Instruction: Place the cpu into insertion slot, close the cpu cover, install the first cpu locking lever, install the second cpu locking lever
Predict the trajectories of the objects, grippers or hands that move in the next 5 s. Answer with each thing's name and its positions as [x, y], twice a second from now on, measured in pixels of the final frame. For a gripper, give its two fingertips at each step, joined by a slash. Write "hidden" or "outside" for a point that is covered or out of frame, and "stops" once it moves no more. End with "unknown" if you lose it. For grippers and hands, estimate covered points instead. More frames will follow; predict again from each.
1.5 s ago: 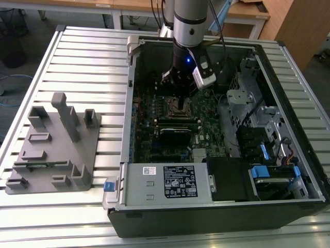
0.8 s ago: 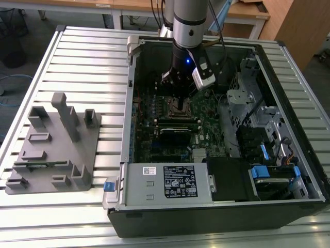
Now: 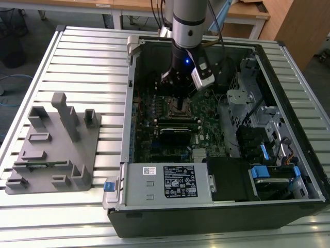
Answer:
black robot gripper: [178, 110]/[180, 110] [177, 111]/[179, 111] [176, 112]/[178, 112] [175, 113]/[177, 113] [174, 114]/[176, 114] [174, 114]/[176, 114] [173, 115]/[175, 115] [172, 116]/[174, 116] stops

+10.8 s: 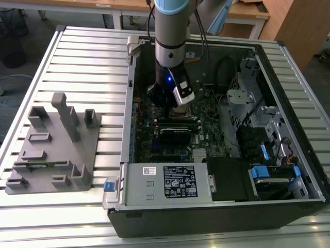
black robot gripper: [166, 119]/[168, 119] [166, 119]/[168, 119] [165, 119]/[167, 119] [165, 119]/[167, 119] [165, 118]/[167, 118] [165, 118]/[167, 118] [165, 115]/[167, 115] [165, 111]/[167, 111] [167, 111]/[169, 111] [170, 112]/[172, 112] [176, 112]/[178, 112]

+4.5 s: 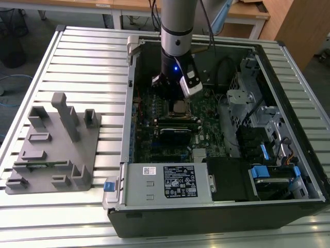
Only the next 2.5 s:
black robot gripper: [170, 112]/[172, 112] [176, 112]/[178, 112] [179, 111]/[181, 111] [178, 108]/[180, 108] stops

